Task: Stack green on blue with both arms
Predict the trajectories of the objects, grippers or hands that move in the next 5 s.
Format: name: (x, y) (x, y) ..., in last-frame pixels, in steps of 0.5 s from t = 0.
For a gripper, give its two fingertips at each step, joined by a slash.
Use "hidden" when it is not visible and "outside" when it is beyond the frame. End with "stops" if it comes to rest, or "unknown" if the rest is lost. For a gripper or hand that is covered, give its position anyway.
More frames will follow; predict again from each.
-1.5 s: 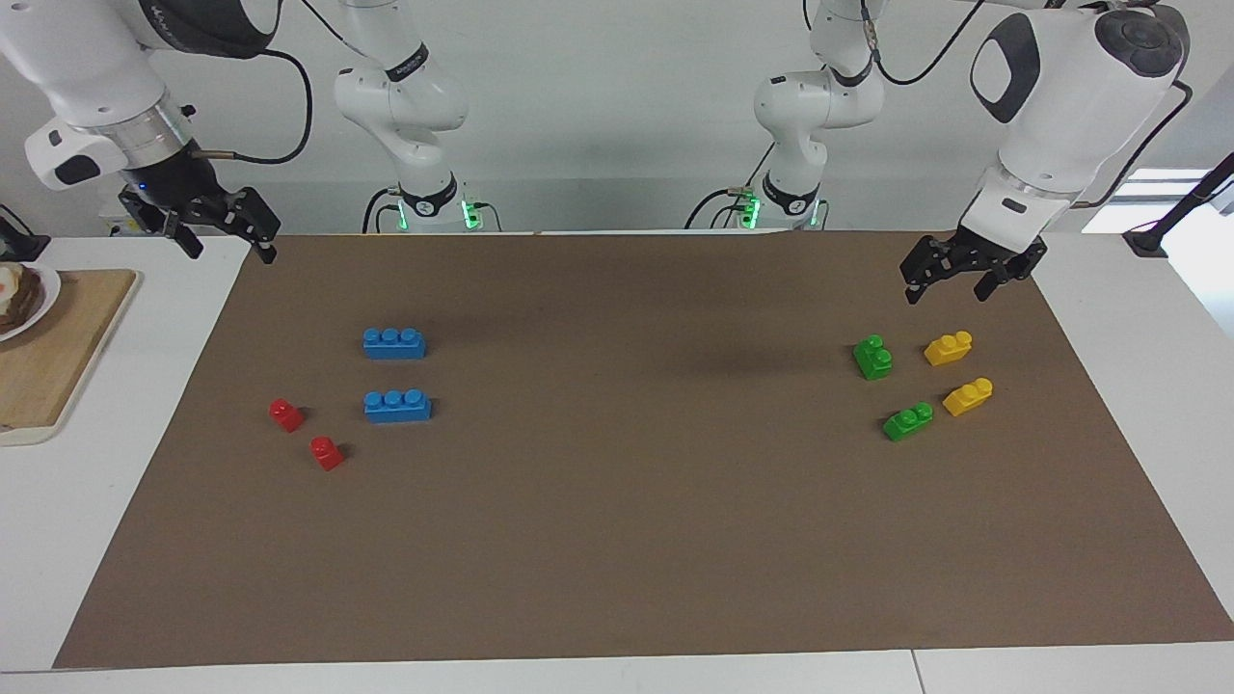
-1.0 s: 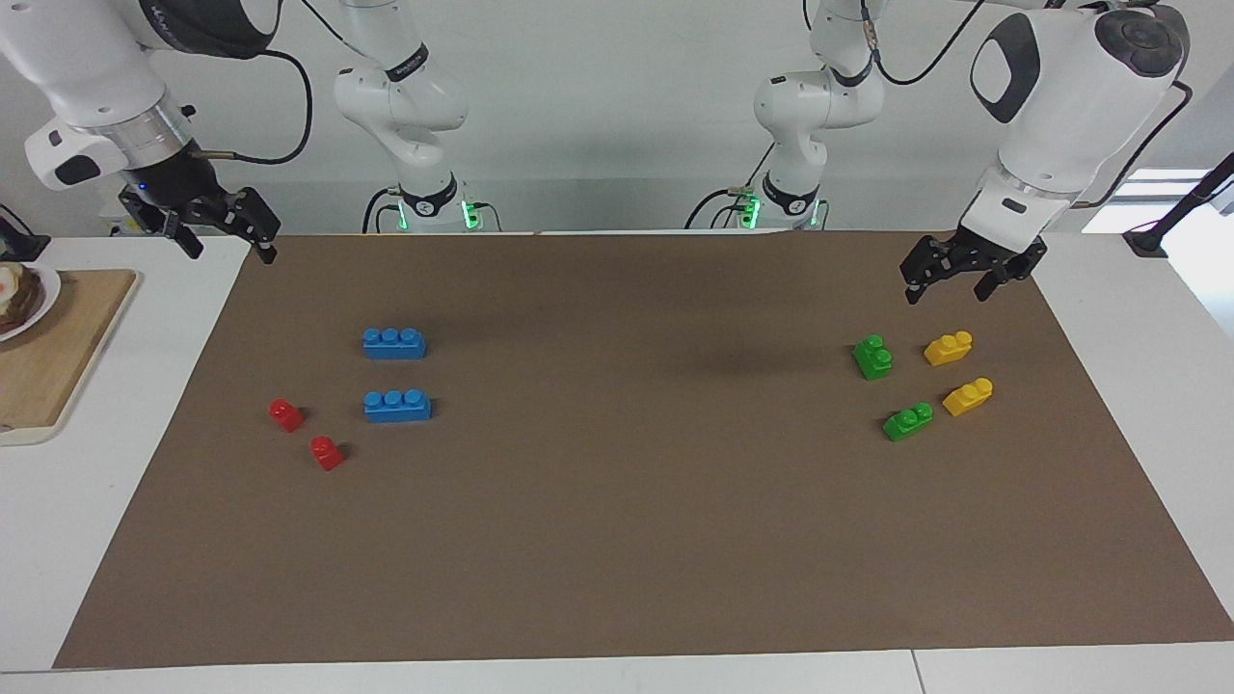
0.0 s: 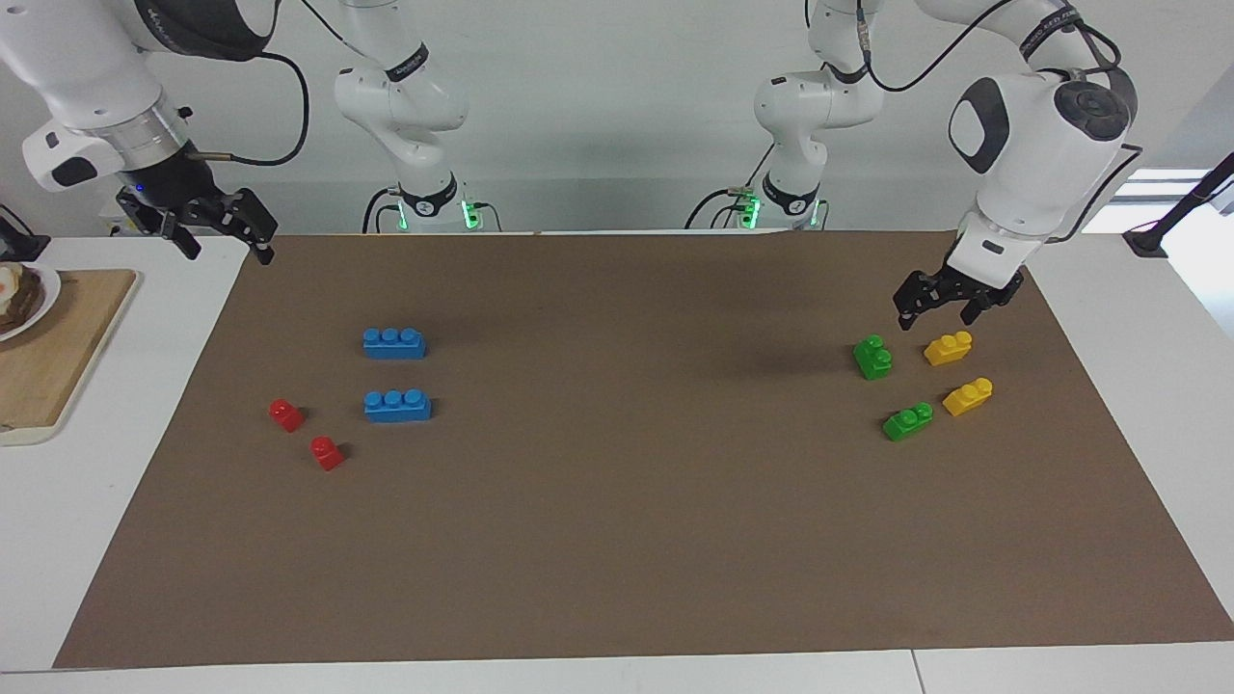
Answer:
green two-stud brick: (873, 357) (873, 357) (873, 357) (873, 357) (873, 357) (875, 356) (897, 350) (878, 341) (842, 336) (824, 334) (788, 330)
robot's left gripper: (907, 326)/(965, 320) (887, 336)/(940, 332) (867, 344)/(916, 340) (858, 351)/(904, 344) (856, 356)/(894, 350) (864, 357)/(881, 354) (883, 346)/(900, 343) (869, 337)/(885, 331) (833, 337)/(846, 327) (815, 336)/(826, 324) (779, 337)/(786, 323)
robot's right gripper: (197, 255)/(265, 260) (249, 249)/(284, 282) (294, 263)/(304, 303) (312, 290)/(314, 334) (320, 321)/(321, 366) (338, 341)/(337, 385) (353, 353)/(351, 400) (358, 369)/(356, 414) (371, 376)/(369, 421) (379, 390)/(375, 432) (385, 395)/(381, 435)

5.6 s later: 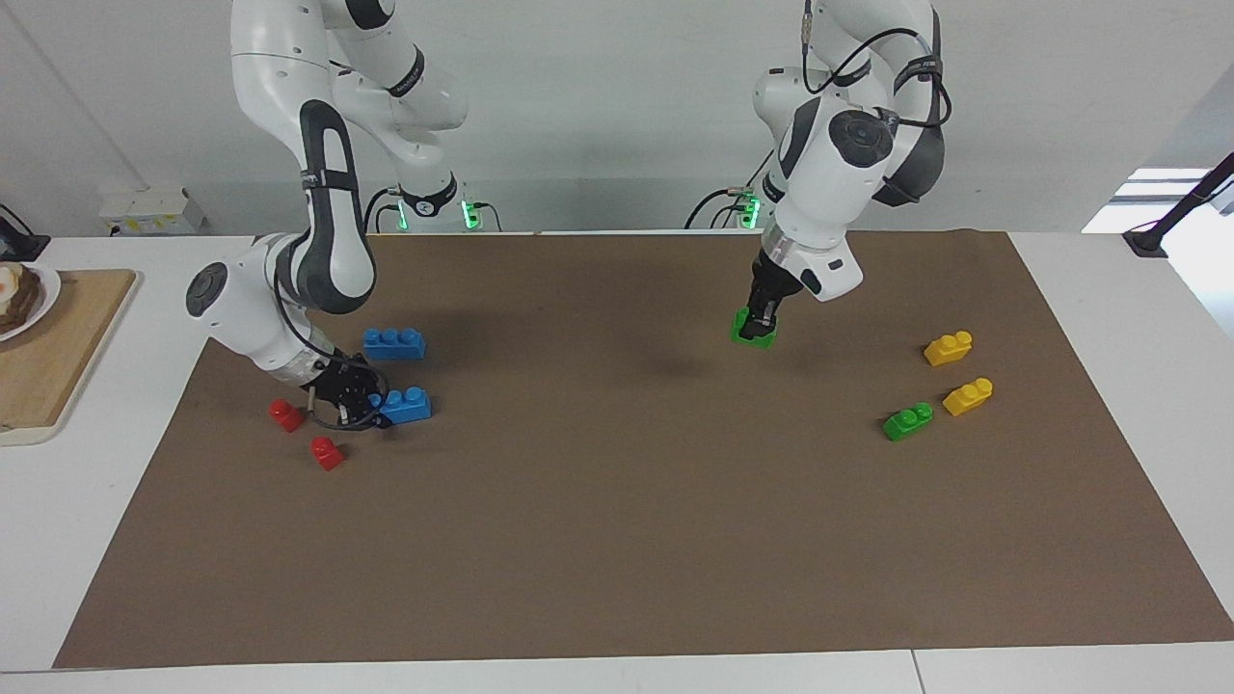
blue three-stud brick: (399, 405) (462, 402) (559, 394) (621, 384) stops
green two-stud brick: (754, 328) (739, 323) (733, 331) (727, 347) (716, 357) (694, 369) (660, 375) (644, 373) (636, 372) stops
robot's left gripper: (747, 337)/(749, 321) (731, 325)/(728, 308) (732, 338)/(727, 321) (728, 356)/(722, 339) (712, 367)/(705, 352) (692, 380)/(686, 364) (655, 385)/(651, 369) (636, 383)/(635, 367) (627, 379)/(628, 363) stops
robot's right gripper: (389, 410)/(388, 426) (425, 416)/(425, 432) (559, 392)/(560, 409) (613, 383)/(612, 399) (612, 384)/(610, 400) (608, 388)/(606, 404) stops

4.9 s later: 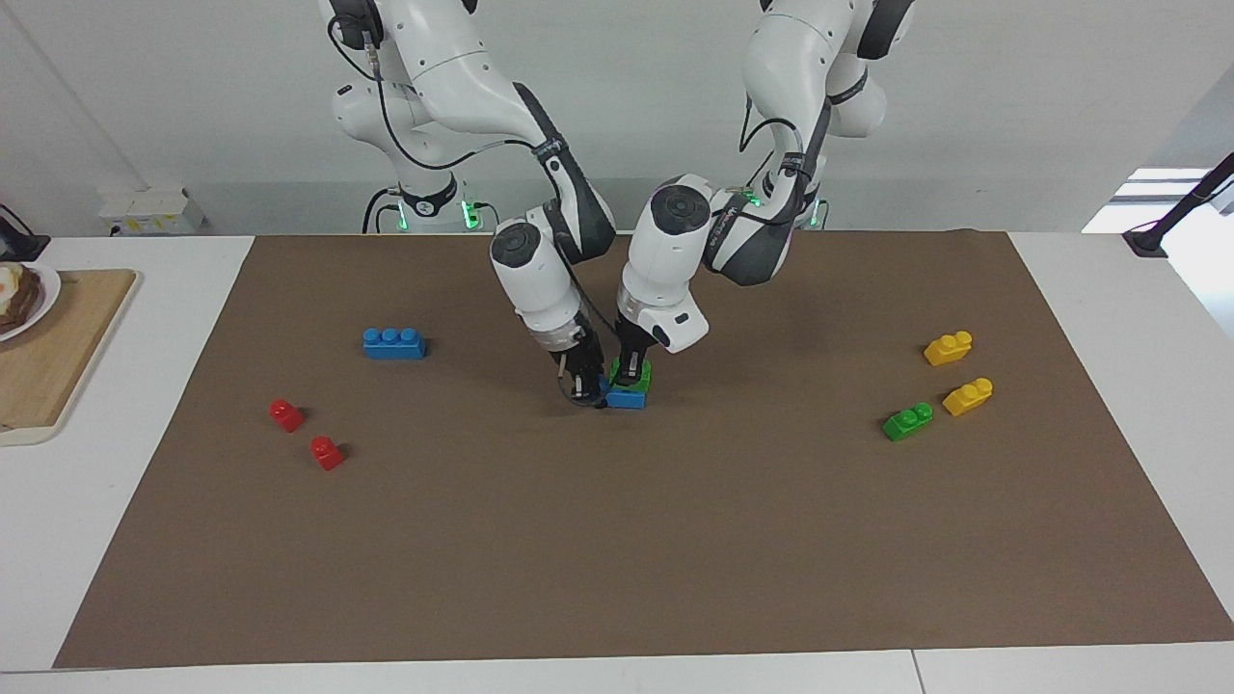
robot's left gripper: (622, 385)/(624, 370) (619, 387)/(621, 371) (617, 387)/(619, 371) (617, 397)/(623, 355) (674, 390)/(674, 342) (771, 352)/(778, 303) (858, 312)/(881, 271) (881, 289)/(928, 269) (900, 288)/(952, 270) (918, 283)/(976, 270) (912, 286)/(974, 279)
robot's right gripper: (605, 392)/(603, 407) (604, 392)/(603, 408) (603, 392)/(601, 407) (602, 392)/(601, 408) (598, 389)/(596, 414) (590, 382)/(583, 424) (497, 371)/(494, 417) (369, 354)/(406, 380) (312, 264)/(375, 270) (291, 263)/(357, 265) (277, 265)/(344, 269)

